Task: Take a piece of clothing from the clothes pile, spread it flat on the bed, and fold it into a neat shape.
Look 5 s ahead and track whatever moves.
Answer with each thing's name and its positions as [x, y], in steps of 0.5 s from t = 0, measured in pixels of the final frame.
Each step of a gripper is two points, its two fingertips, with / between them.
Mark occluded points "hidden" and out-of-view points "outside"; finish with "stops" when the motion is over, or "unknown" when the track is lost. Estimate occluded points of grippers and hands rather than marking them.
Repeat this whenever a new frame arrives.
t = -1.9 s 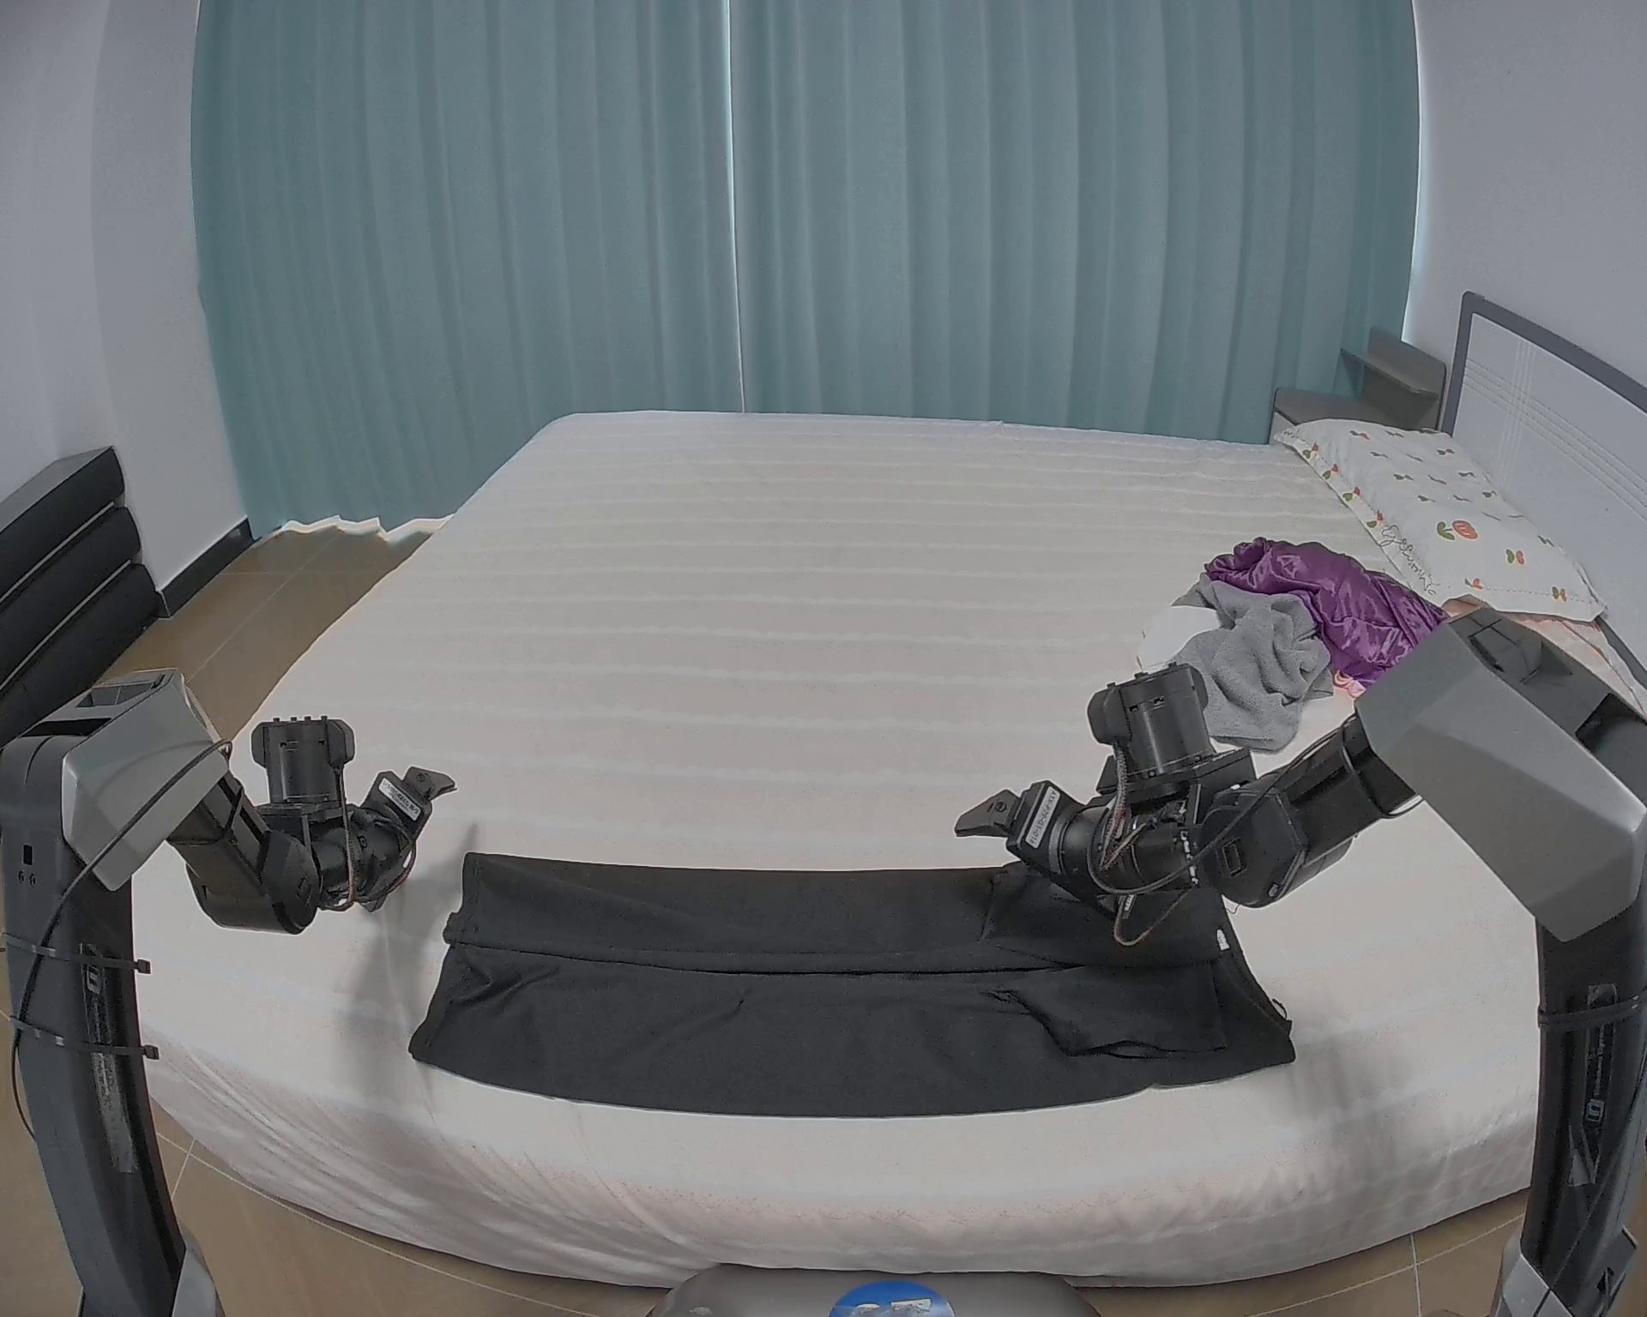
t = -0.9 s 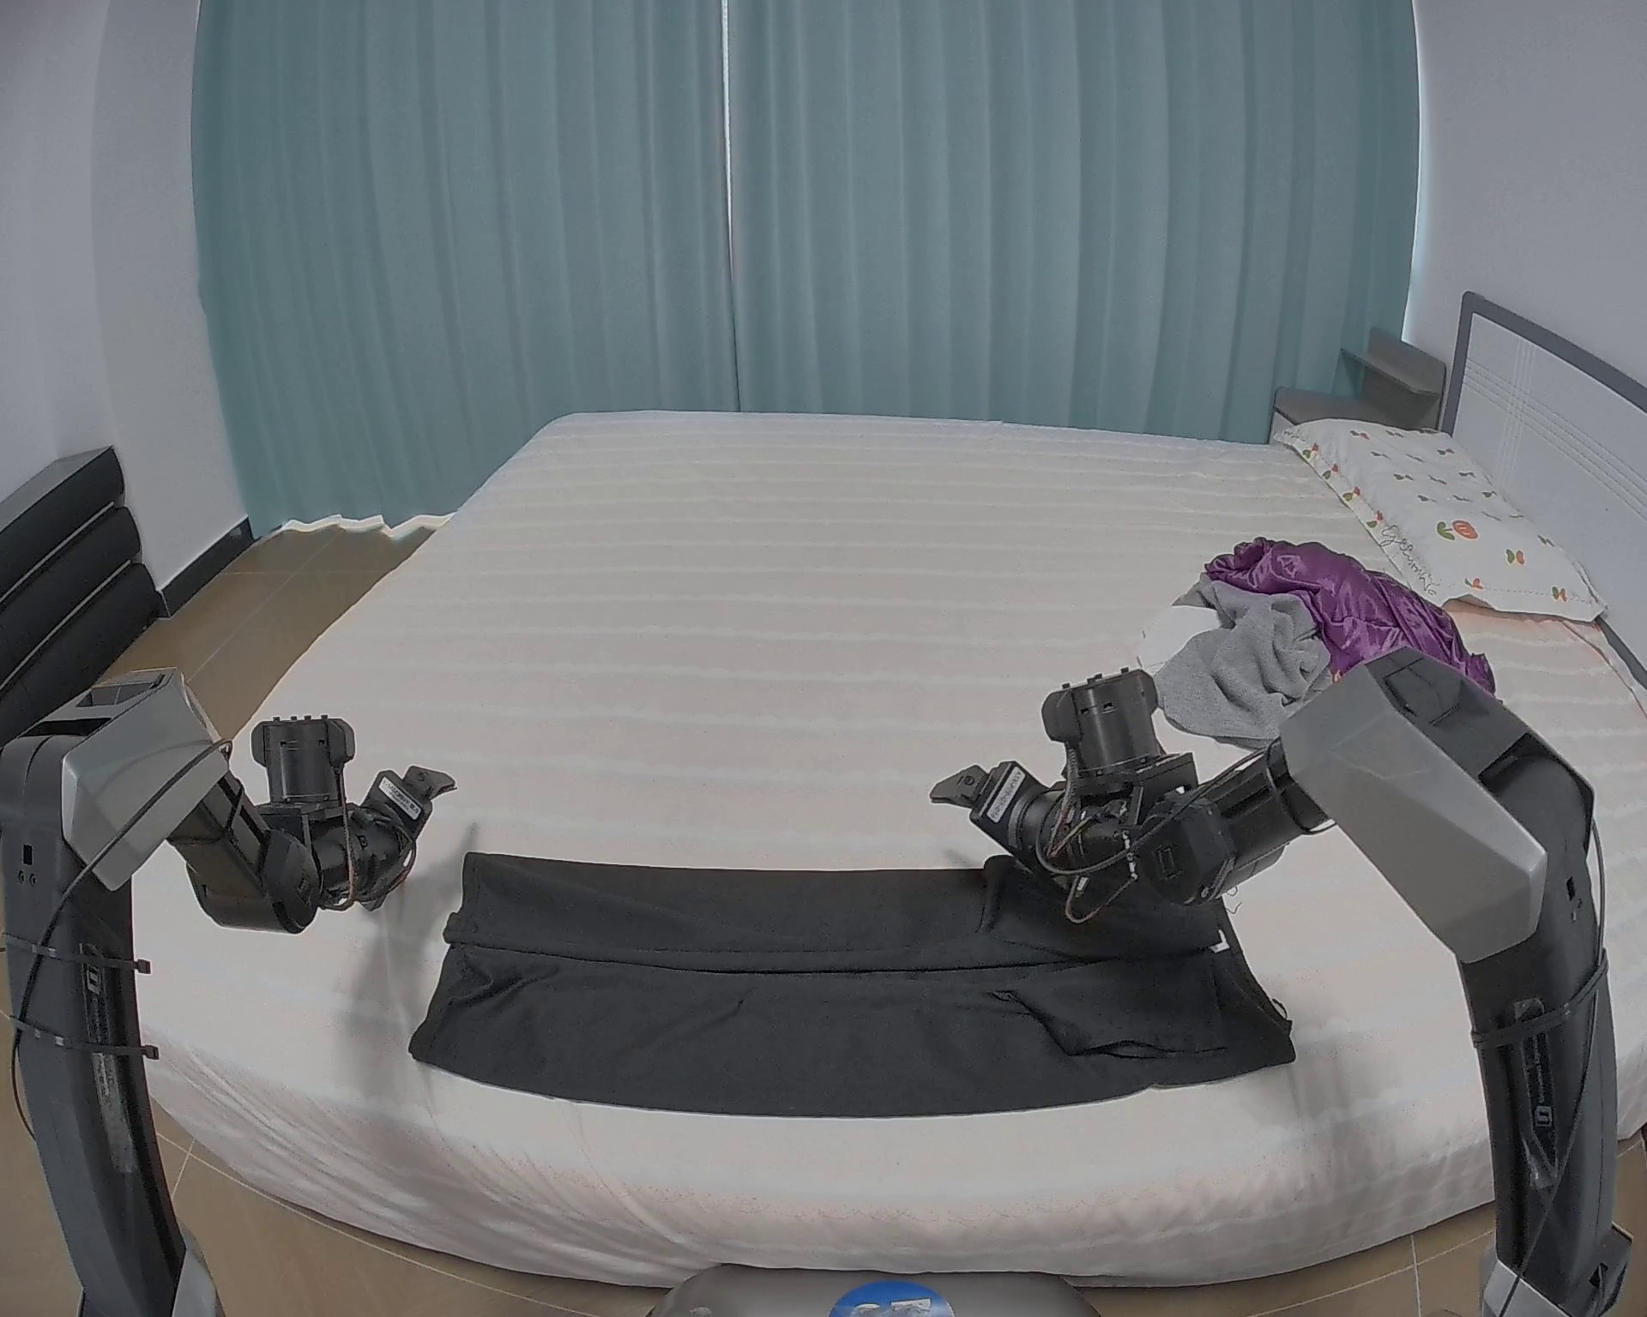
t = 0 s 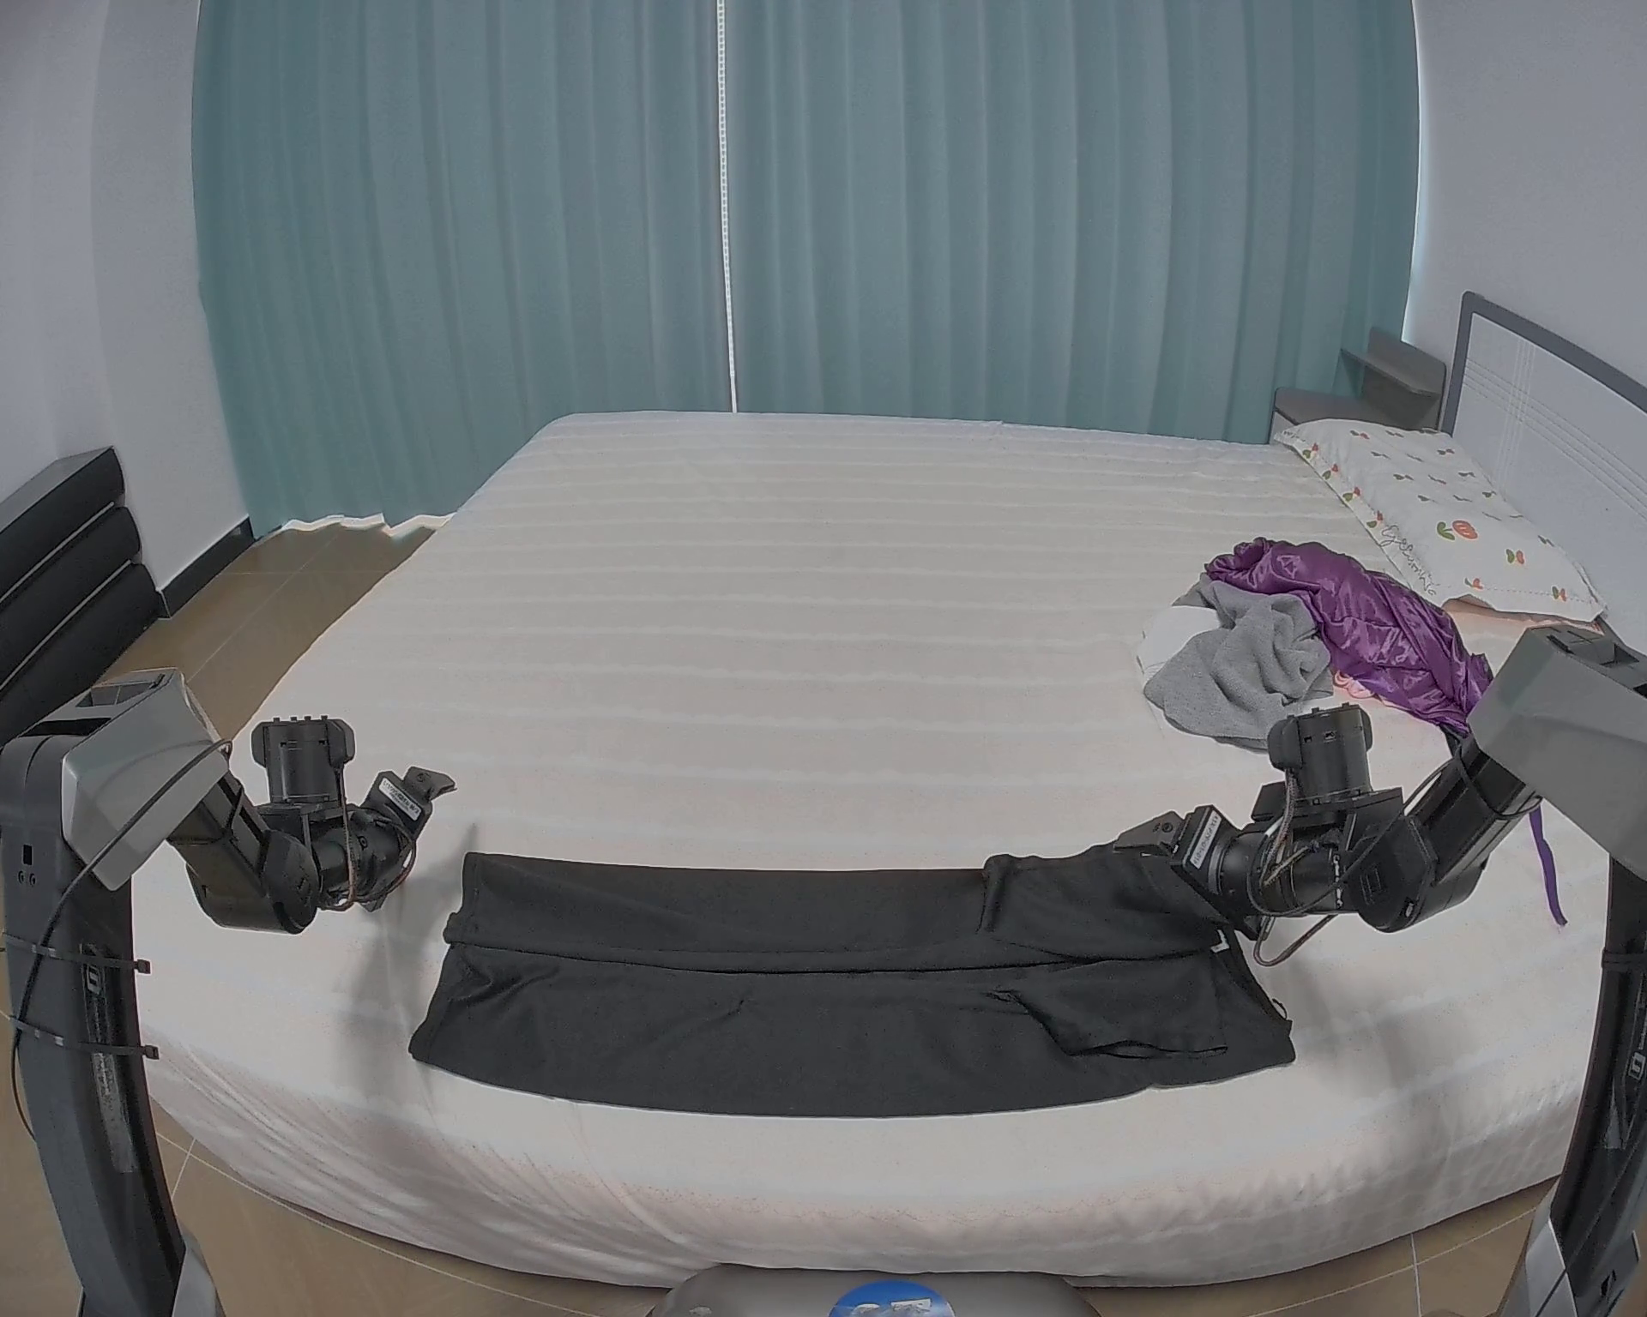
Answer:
black trousers: [857, 983] [858, 983] [859, 983] [860, 985] [860, 984] [860, 981] [858, 955] [857, 923] stops
robot's left gripper: [401, 865]/[447, 784] [401, 865]/[447, 784] [401, 865]/[447, 784] [401, 865]/[447, 784] [397, 878]/[447, 796] [426, 930]/[482, 848] [443, 951]/[513, 887] [461, 918]/[523, 845] [526, 897]/[584, 816] [525, 915]/[586, 838] [481, 904]/[537, 825]
robot's right gripper: [1124, 848]/[1196, 911] [1148, 896]/[1206, 941] [1189, 933]/[1193, 936] [1187, 944]/[1205, 957] [1201, 871]/[1252, 952] [1243, 874]/[1270, 972] [1242, 885]/[1265, 985] [1235, 897]/[1258, 994] stops

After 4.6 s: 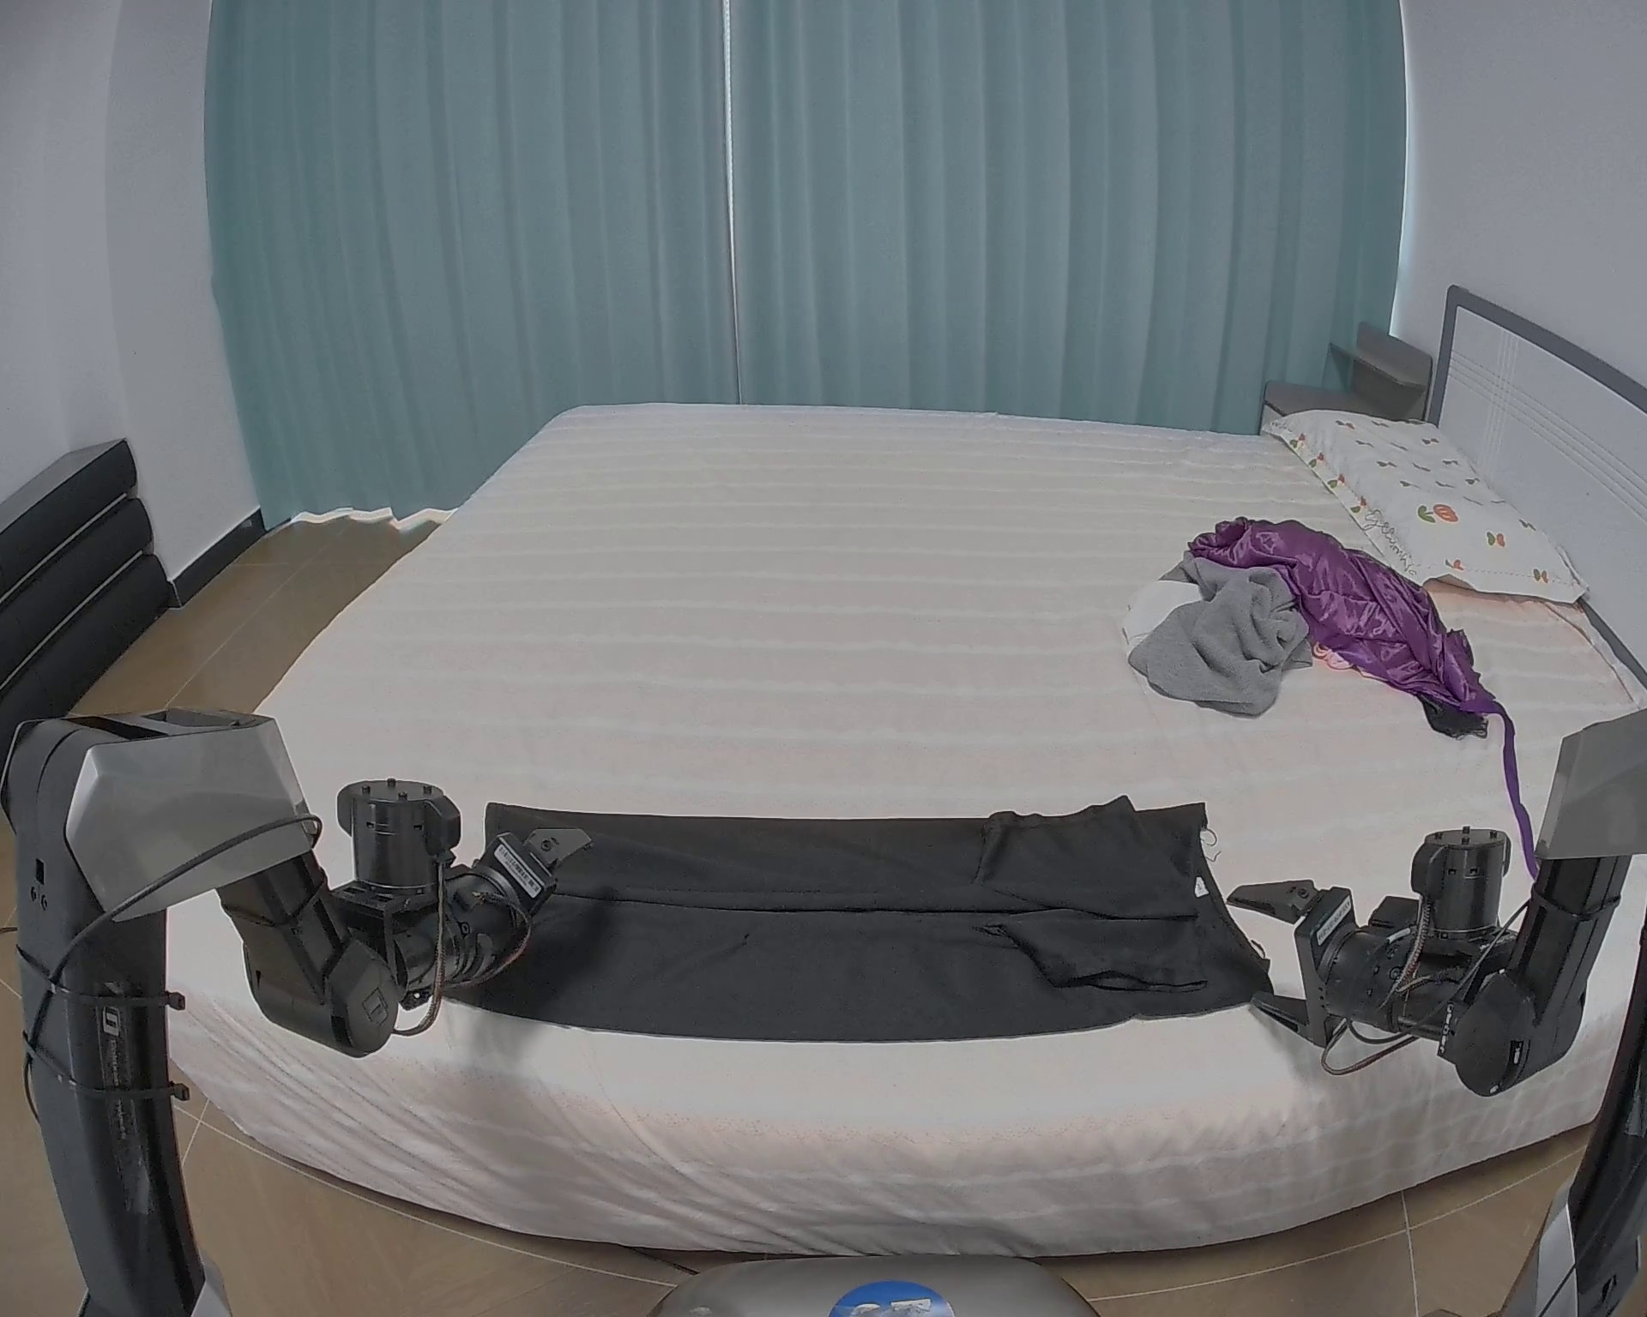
black trousers: [857, 923] [857, 923] [857, 923] [857, 935] [857, 957] [857, 957] [857, 957] [856, 957] [854, 955] [854, 944] [854, 932]
robot's left gripper: [518, 914]/[578, 837] [476, 903]/[532, 824] [444, 881]/[497, 798] [439, 877]/[491, 792] [433, 879]/[497, 807] [447, 872]/[529, 825] [458, 911]/[545, 879] [495, 911]/[510, 906] [495, 901]/[502, 898] [497, 891]/[503, 887] [511, 863]/[516, 859]
robot's right gripper: [1234, 900]/[1257, 997] [1234, 900]/[1257, 997] [1234, 900]/[1258, 996] [1253, 882]/[1273, 981] stops

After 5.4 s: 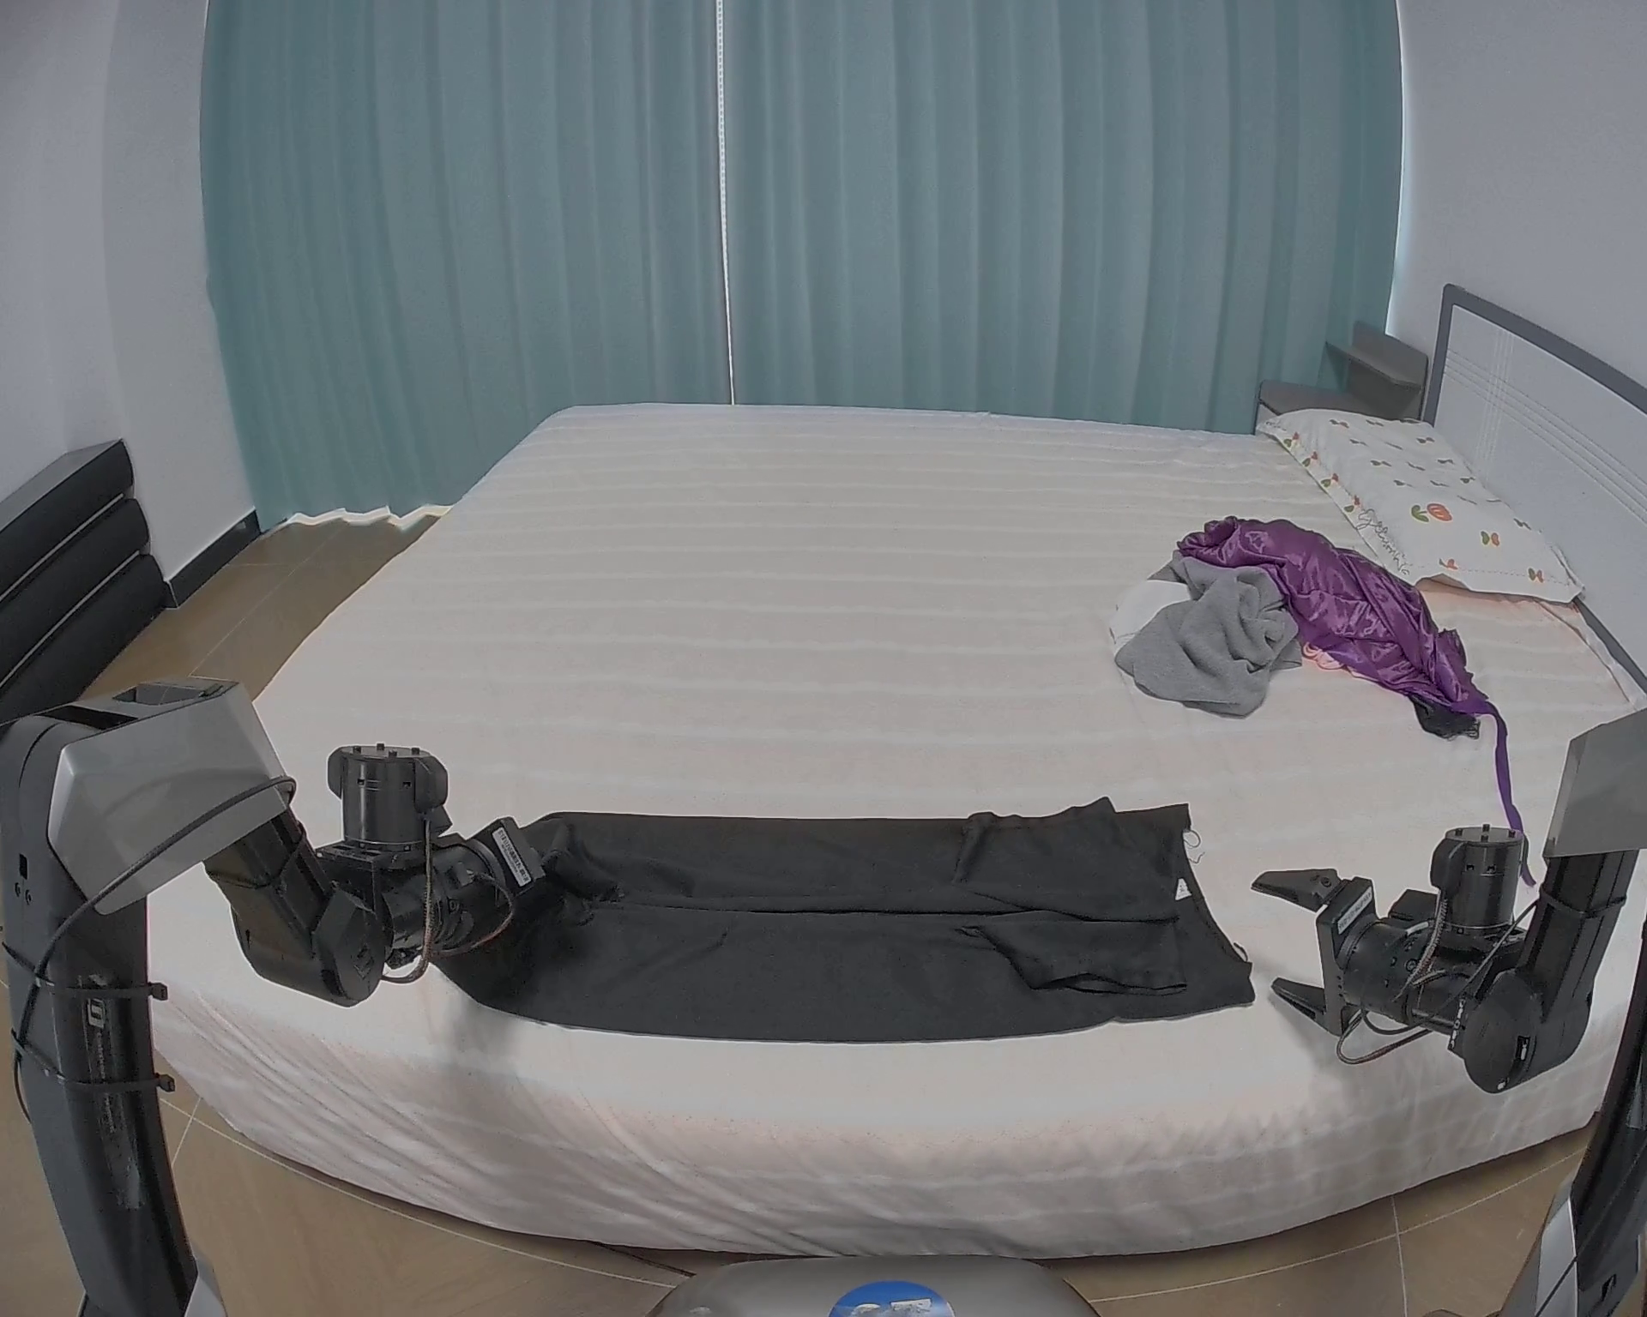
black trousers: [854, 923] [799, 926] [739, 929] [672, 931] [630, 939] [630, 942] [636, 944] [699, 944] [793, 947] [847, 953] [914, 960]
robot's left gripper: [523, 858]/[529, 854] [547, 847]/[553, 843] [612, 841]/[619, 838] [699, 828]/[707, 825] [702, 871]/[799, 838] [641, 845]/[744, 779] [556, 893]/[619, 791] [486, 938]/[525, 829] [478, 949]/[512, 839] [484, 961]/[515, 850] [486, 969]/[518, 859]
robot's right gripper: [1262, 885]/[1280, 982] [1260, 887]/[1278, 984] [1259, 889]/[1278, 986] [1259, 890]/[1278, 986] [1258, 890]/[1278, 986] [1258, 892]/[1278, 989] [1257, 897]/[1277, 992] [1261, 893]/[1280, 988] [1166, 919]/[1207, 1004] [973, 952]/[1077, 998] [920, 956]/[1045, 968]

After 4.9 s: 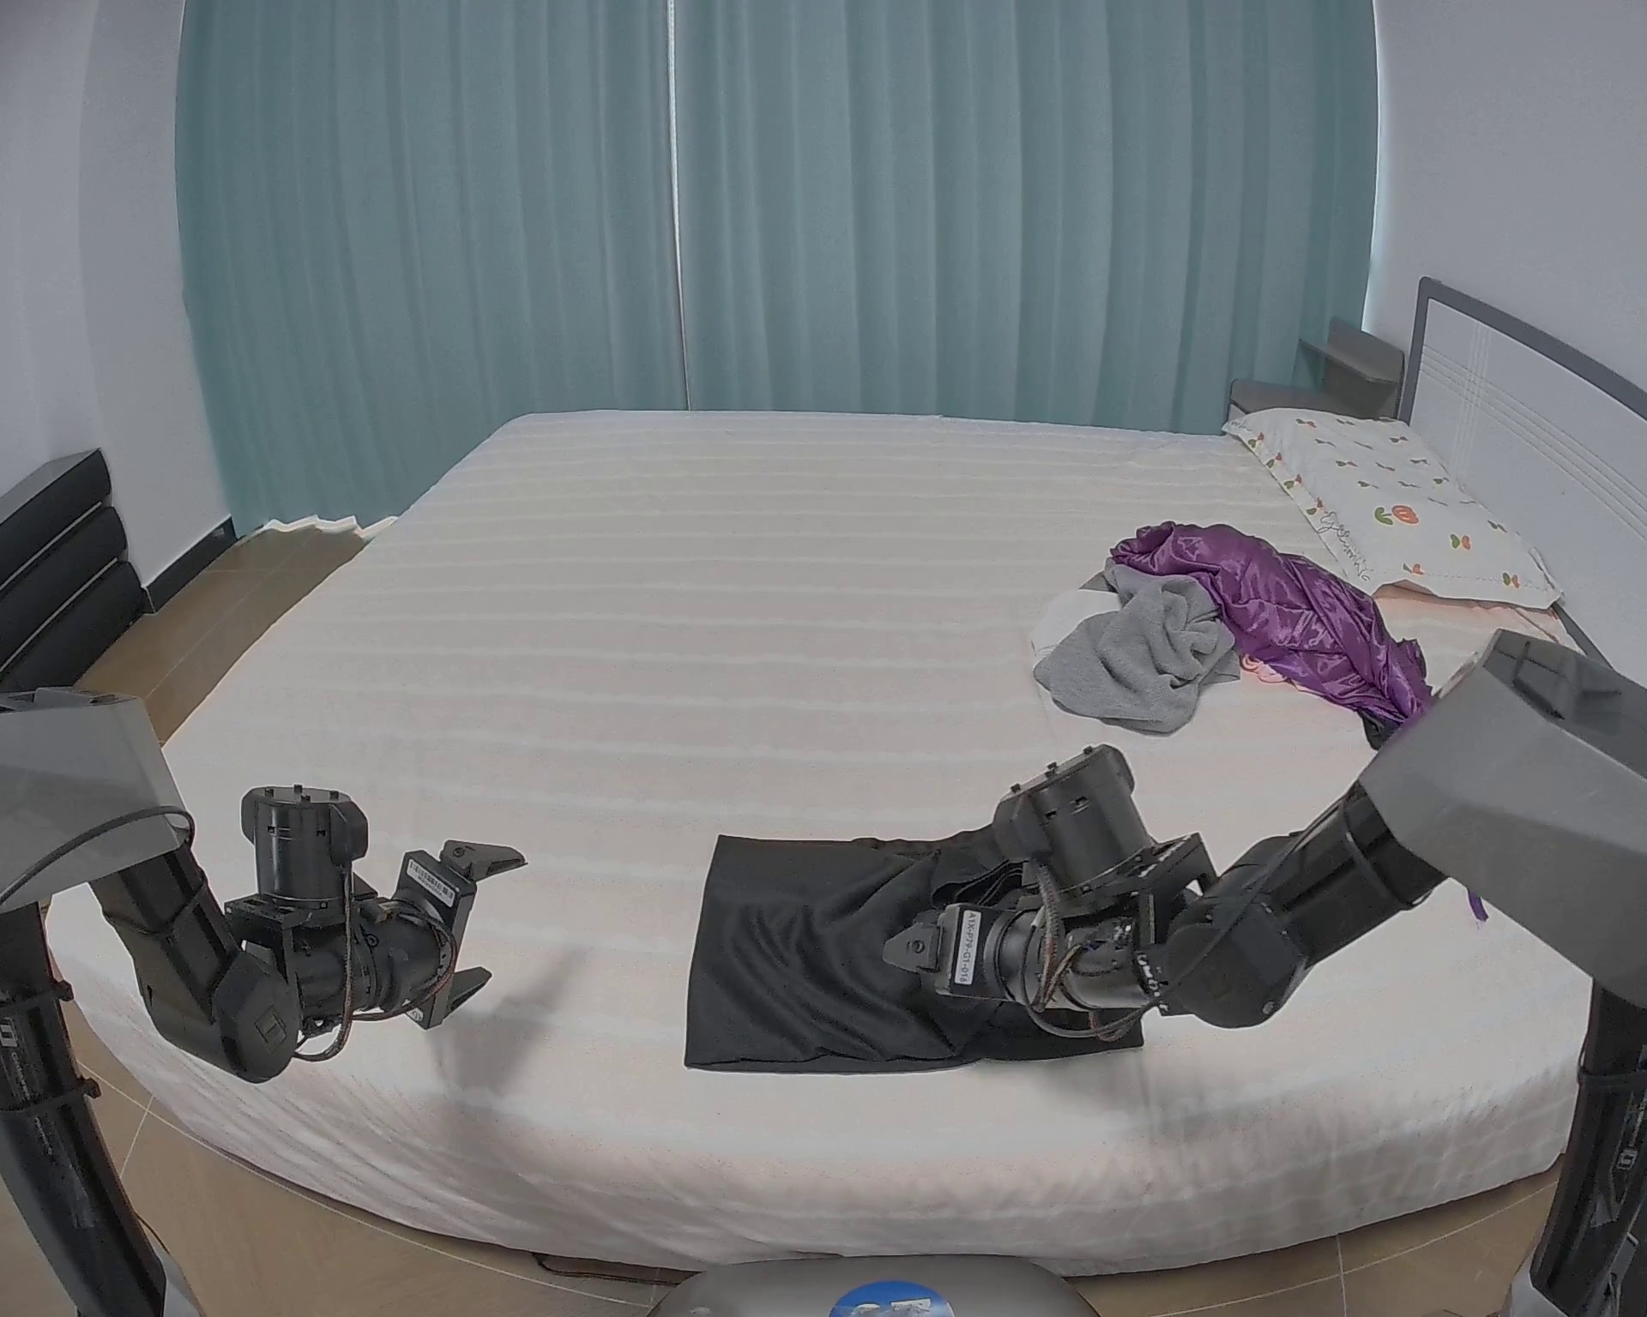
robot's right gripper: [906, 948]/[1029, 966] [998, 980]/[1120, 983] [1096, 989]/[1211, 1005] [1137, 946]/[1238, 989] [1065, 849]/[1161, 911] [935, 859]/[1034, 921] [892, 873]/[990, 932] [1038, 817]/[1119, 878] [1073, 790]/[1149, 848] [1069, 835]/[1096, 852] [1107, 833]/[1111, 836]

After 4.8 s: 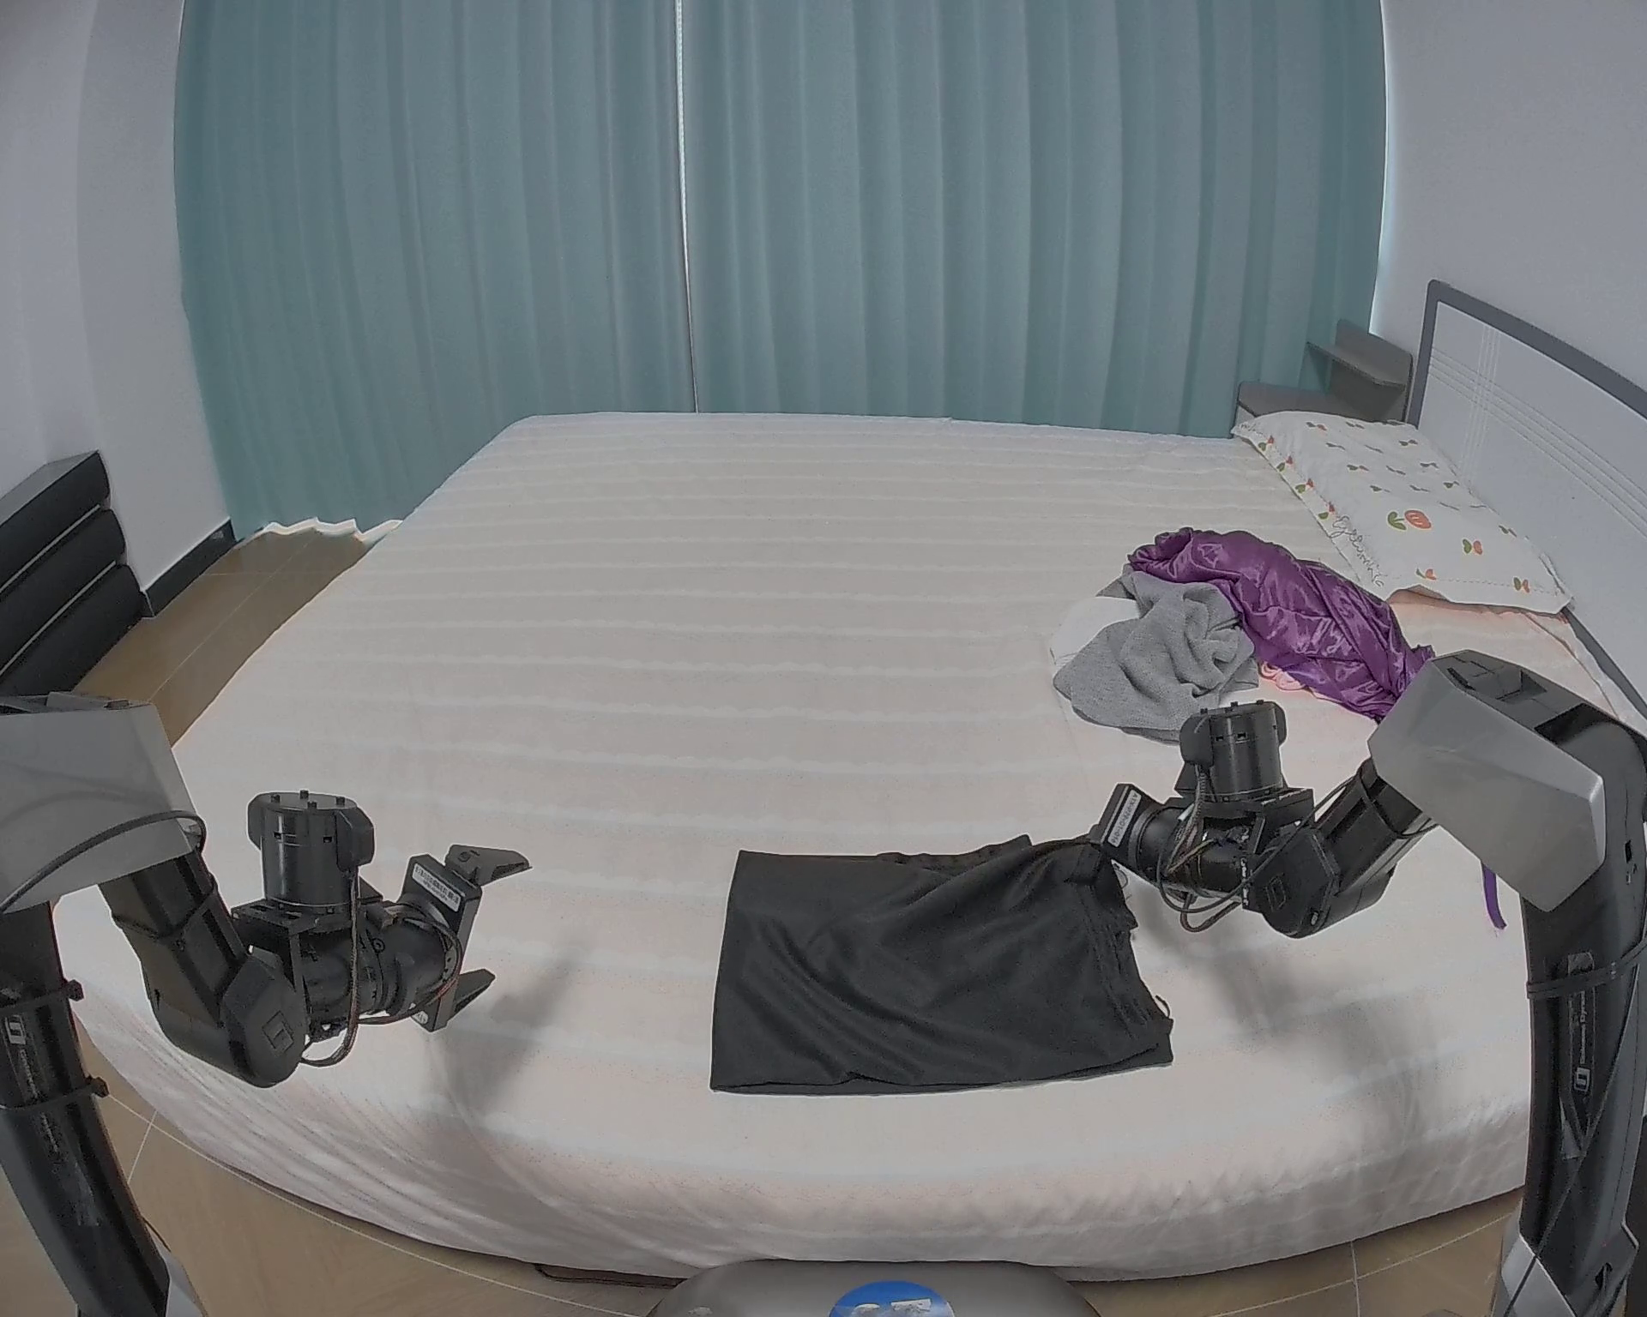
robot's left gripper: [489, 970]/[522, 861] [530, 918]/[582, 822] [669, 845]/[741, 764] [714, 890]/[797, 825] [741, 853]/[746, 848] [724, 850]/[729, 845] [688, 879]/[753, 817] [629, 918]/[700, 828] [592, 917]/[634, 807] [580, 927]/[621, 817] [579, 928]/[620, 819]
robot's right gripper: [1100, 835]/[1104, 838] [1106, 834]/[1110, 837] [1106, 830]/[1110, 834] [1101, 832]/[1105, 835] [1105, 835]/[1109, 838] [1113, 831]/[1117, 834] [1086, 800]/[1150, 857] [1104, 862]/[1167, 921] [1101, 920]/[1162, 974] [1072, 967]/[1138, 1009] [1073, 983]/[1127, 1012]

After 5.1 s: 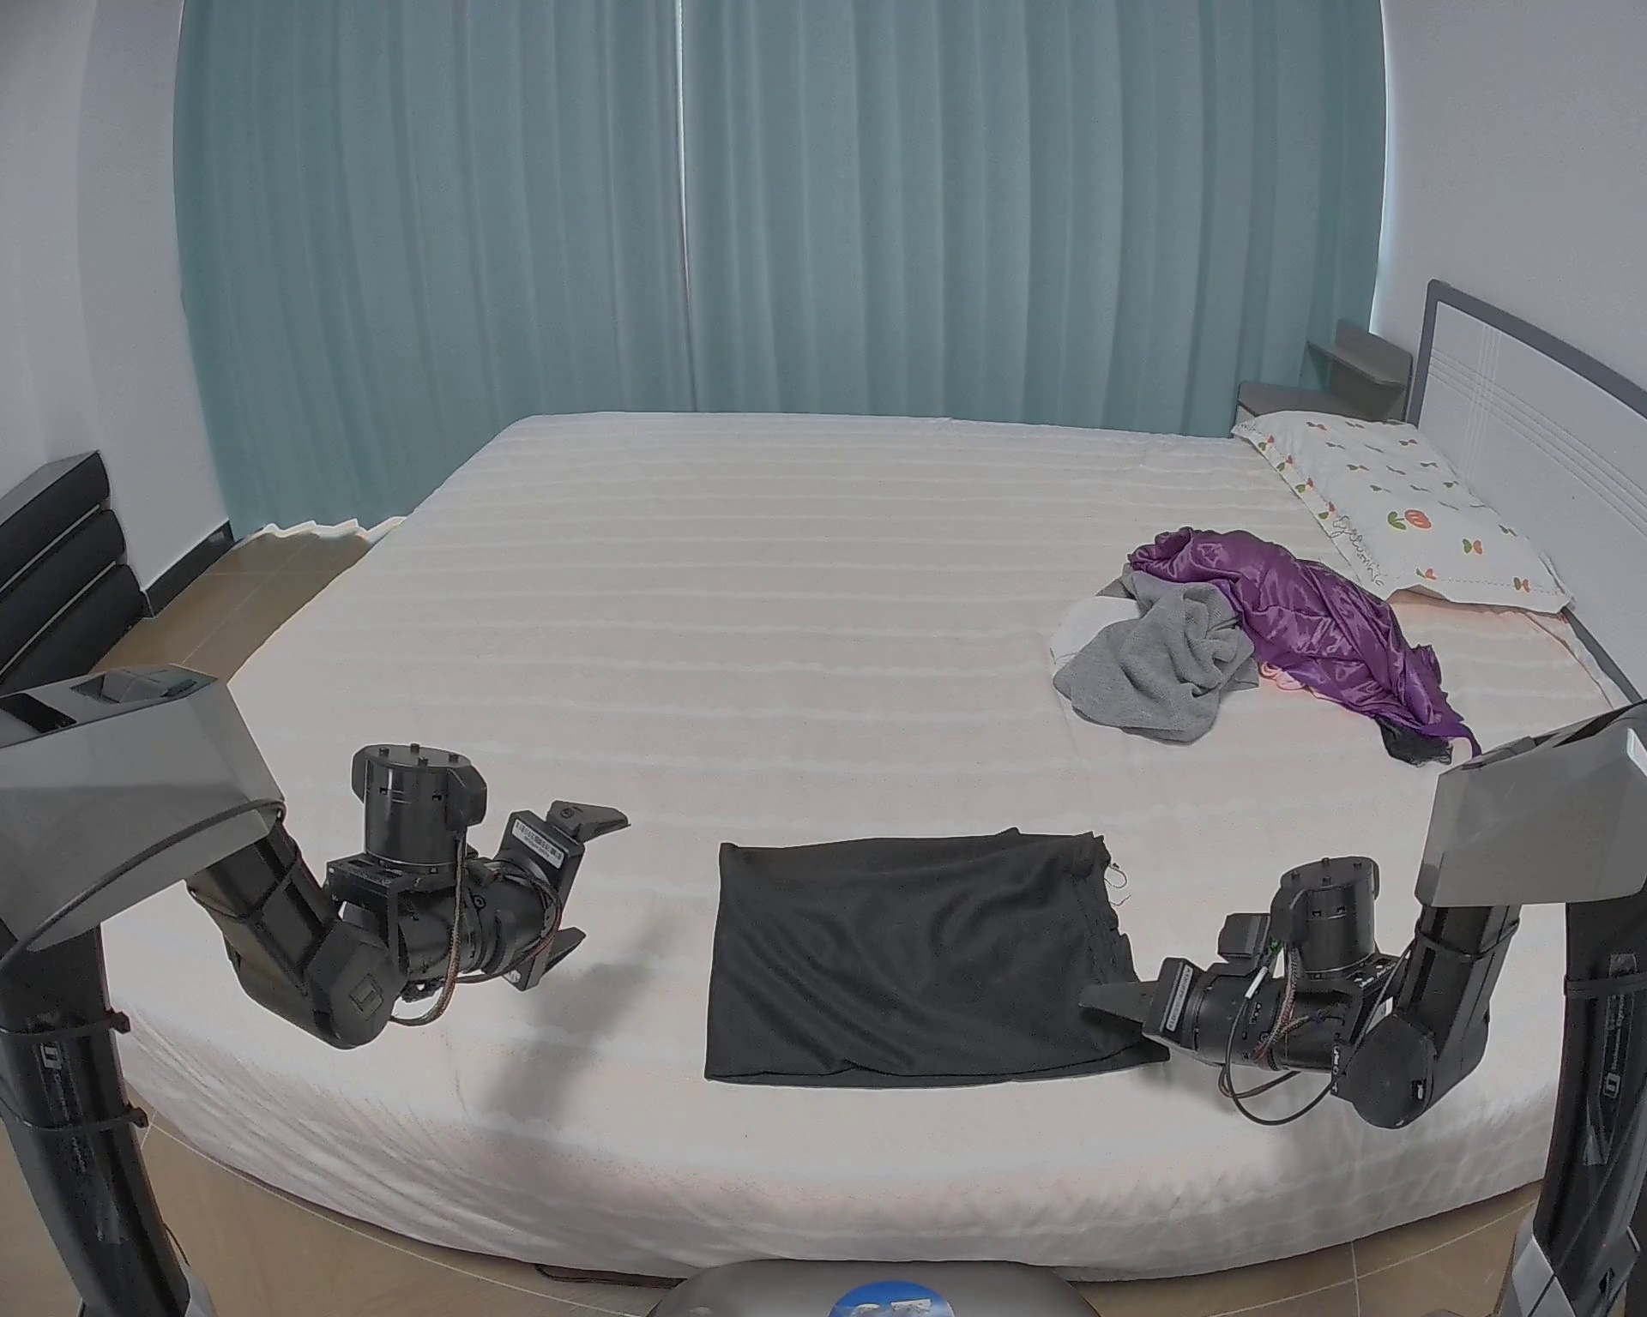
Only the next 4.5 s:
robot's right gripper: [1088, 996]/[1116, 1010] [1122, 1013]/[1126, 1015] [1138, 1025]/[1142, 1027] [1149, 1035]/[1154, 1037] [1092, 900]/[1157, 944] [1061, 817]/[1126, 872] [1049, 803]/[1113, 858] [1054, 811]/[1101, 849] [1097, 818]/[1100, 821] [1115, 808]/[1118, 811]

